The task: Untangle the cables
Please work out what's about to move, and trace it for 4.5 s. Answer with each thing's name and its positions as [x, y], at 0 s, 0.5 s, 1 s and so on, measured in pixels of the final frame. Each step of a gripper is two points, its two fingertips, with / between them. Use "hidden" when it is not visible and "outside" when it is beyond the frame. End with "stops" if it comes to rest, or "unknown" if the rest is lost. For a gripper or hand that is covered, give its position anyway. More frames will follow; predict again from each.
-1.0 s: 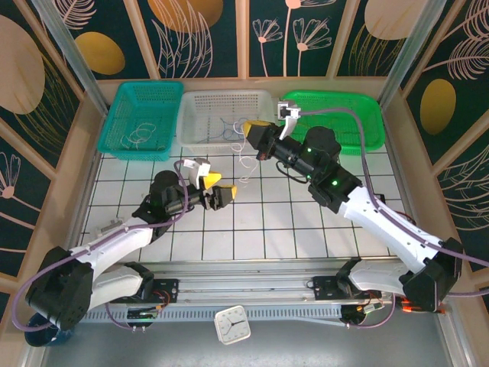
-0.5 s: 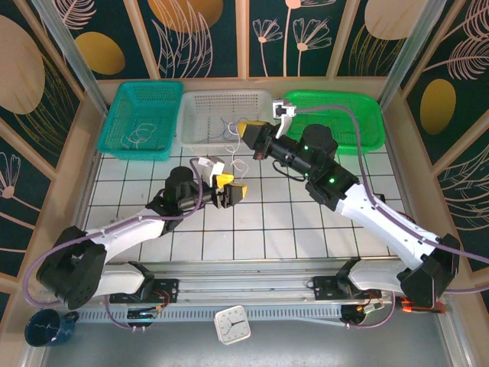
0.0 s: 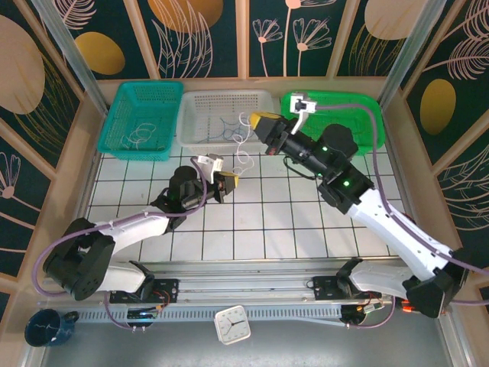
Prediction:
white cable: [243, 145] [227, 141] [207, 133] [161, 88] [149, 78] [158, 84] [154, 106] [143, 134] stops
robot's left gripper: [237, 176]/[237, 176] [203, 147]/[203, 147] [155, 92]/[155, 92] [134, 58]/[134, 58] [118, 38]/[118, 38] [121, 41]/[121, 41] [124, 102]/[124, 102] [115, 100]/[141, 90] [112, 146]/[140, 136] [120, 180]/[146, 171]
robot's right gripper: [252, 116]/[252, 116] [284, 139]/[284, 139] [281, 173]/[281, 173] [268, 179]/[279, 180] [269, 155]/[282, 156] [288, 151]/[301, 154] [290, 153]/[303, 156] [292, 155]/[310, 159] [321, 161]/[347, 170] [330, 168]/[357, 174]

